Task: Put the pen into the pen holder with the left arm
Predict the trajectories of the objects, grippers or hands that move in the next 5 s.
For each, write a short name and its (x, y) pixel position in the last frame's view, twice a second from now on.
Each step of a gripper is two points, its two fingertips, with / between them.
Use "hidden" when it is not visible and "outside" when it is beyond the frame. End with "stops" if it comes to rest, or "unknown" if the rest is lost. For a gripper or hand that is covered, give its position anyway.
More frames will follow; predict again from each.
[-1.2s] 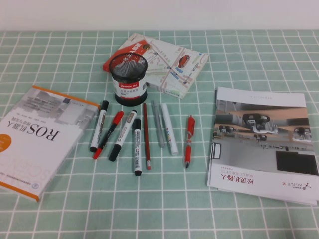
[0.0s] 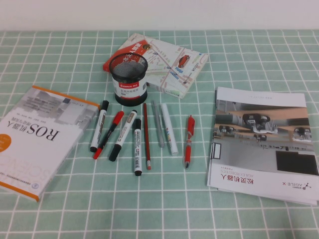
white marker with black cap: (99, 126) (99, 126) (99, 126) (99, 126) (99, 126) (101, 127) (104, 127) (99, 121) (93, 94) (92, 48) (98, 31)
black pen with red cap: (109, 135) (109, 135) (109, 135) (109, 135) (109, 135) (108, 135) (106, 135) (102, 134) (100, 134) stops
robot's left gripper: outside outside (31, 161)/(31, 161) (96, 122)/(96, 122) (102, 118)/(110, 119) (95, 128)/(108, 130) (102, 130)/(107, 131) (98, 128)/(102, 129) (87, 100)/(92, 102) (90, 53)/(96, 55) (101, 42)/(107, 45)

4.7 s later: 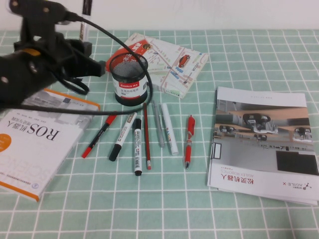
white marker with black cap: (83, 39) (109, 26) (121, 37) (125, 45) (132, 64) (135, 67) stops
robot's left gripper: (83, 45)/(89, 47) (109, 29)/(115, 30) (122, 41)/(126, 42) (125, 47)/(129, 48) (123, 50)/(130, 51) (105, 51)/(111, 52) (56, 62)/(56, 62) (22, 138)/(22, 138) (6, 124)/(6, 124) outside outside

